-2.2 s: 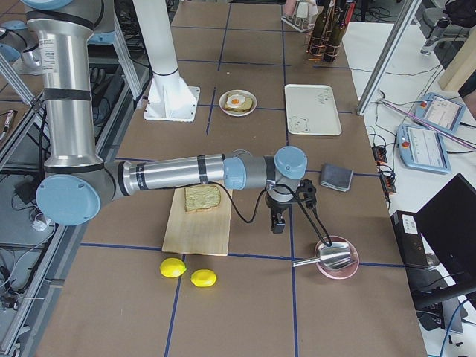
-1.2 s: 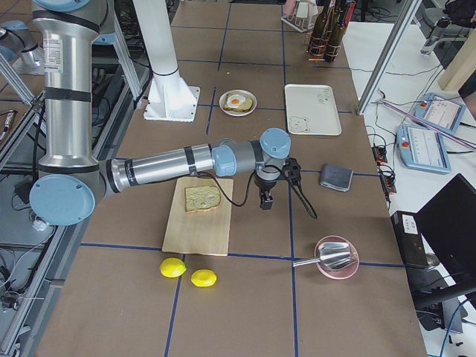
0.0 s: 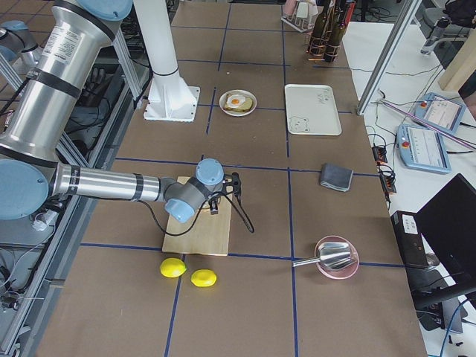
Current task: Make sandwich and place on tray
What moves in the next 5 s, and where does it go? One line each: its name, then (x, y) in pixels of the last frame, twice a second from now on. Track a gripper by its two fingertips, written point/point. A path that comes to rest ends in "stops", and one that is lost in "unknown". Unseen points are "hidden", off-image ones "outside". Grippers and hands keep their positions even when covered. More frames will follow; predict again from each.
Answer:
loose bread slice: (202, 198) (202, 198) (202, 198) (202, 198) (202, 198) (202, 198) hidden hidden (234, 103) (235, 101) (237, 98)
robot's right gripper: (212, 190)/(214, 209) (208, 194)/(209, 212) (205, 197)/(205, 213) (204, 201)/(204, 214) (203, 206)/(203, 210) (204, 201)/(204, 203) (209, 178)/(210, 179) (229, 146)/(229, 147) (231, 111)/(231, 113) (230, 99)/(229, 101) (233, 100)/(233, 101)

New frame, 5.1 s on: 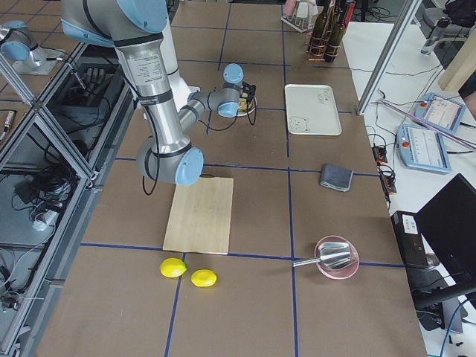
robot's left gripper: outside outside outside outside (274, 4)/(269, 8) (265, 28)/(262, 30) (254, 55)/(254, 57) (246, 73)/(247, 78) (242, 81)/(242, 85) (239, 86)/(239, 88) (237, 89)/(237, 91)
robot's right gripper: (233, 100)/(233, 101) (236, 101)/(236, 102) (236, 102)/(235, 103) (236, 98)/(233, 105) (242, 91)/(236, 107) (248, 100)/(244, 117) (256, 116)/(254, 134) (260, 127)/(259, 147) (260, 142)/(263, 161) (262, 151)/(267, 170) (262, 152)/(268, 171)

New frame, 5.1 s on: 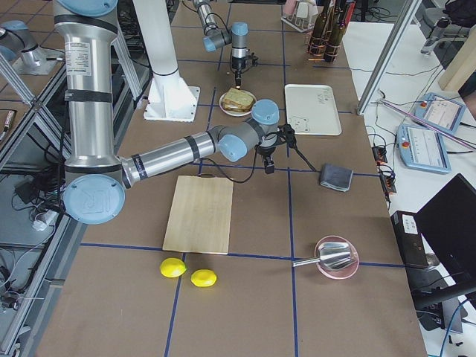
loose bread slice: (238, 98) (238, 98) (238, 98) (238, 98) (252, 94) (267, 90) (281, 92) (296, 96) (310, 100) stops
round white plate: (238, 103) (238, 103) (238, 103) (238, 103) (252, 99) (266, 95) (280, 98) (295, 102) (309, 106) stops
bread slice with fried egg: (238, 103) (238, 103) (238, 103) (238, 103) (252, 99) (266, 95) (280, 97) (295, 101) (309, 106) stops
robot's left gripper: (237, 89)/(237, 91) (236, 91)/(236, 92) (236, 92)/(236, 94) (236, 94)/(236, 94) (240, 90)/(240, 91) (252, 87)/(252, 88) (275, 88)/(275, 88) (289, 94)/(290, 94) (294, 99)/(294, 99) (297, 99)/(297, 99) (296, 99)/(299, 99)

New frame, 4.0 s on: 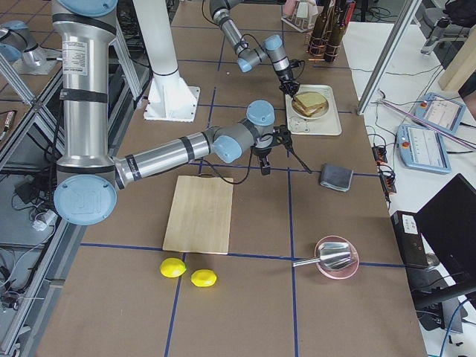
robot's left gripper: (294, 99)/(294, 99) (297, 99)/(297, 99) (296, 99)/(299, 99) (296, 96)/(300, 96) (286, 84)/(290, 85) (273, 57)/(274, 59) (272, 18)/(271, 21) outside outside outside outside
robot's right gripper: (258, 153)/(264, 172) (258, 153)/(264, 172) (258, 153)/(264, 172) (258, 153)/(264, 172) (259, 152)/(265, 171) (260, 152)/(266, 172) (261, 165)/(268, 186) (262, 189)/(271, 212) (261, 201)/(269, 225) stops

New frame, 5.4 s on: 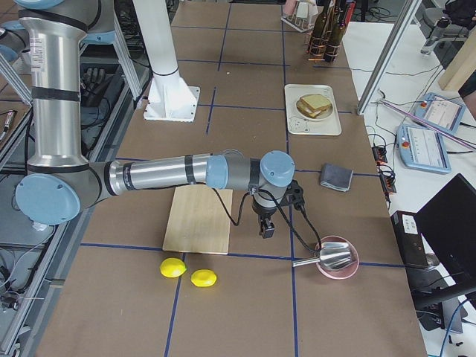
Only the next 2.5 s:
robot's right gripper: (255, 208)/(262, 232) (255, 208)/(261, 233) (255, 207)/(260, 232) (255, 207)/(260, 232) (254, 208)/(259, 233) (249, 213)/(254, 238)

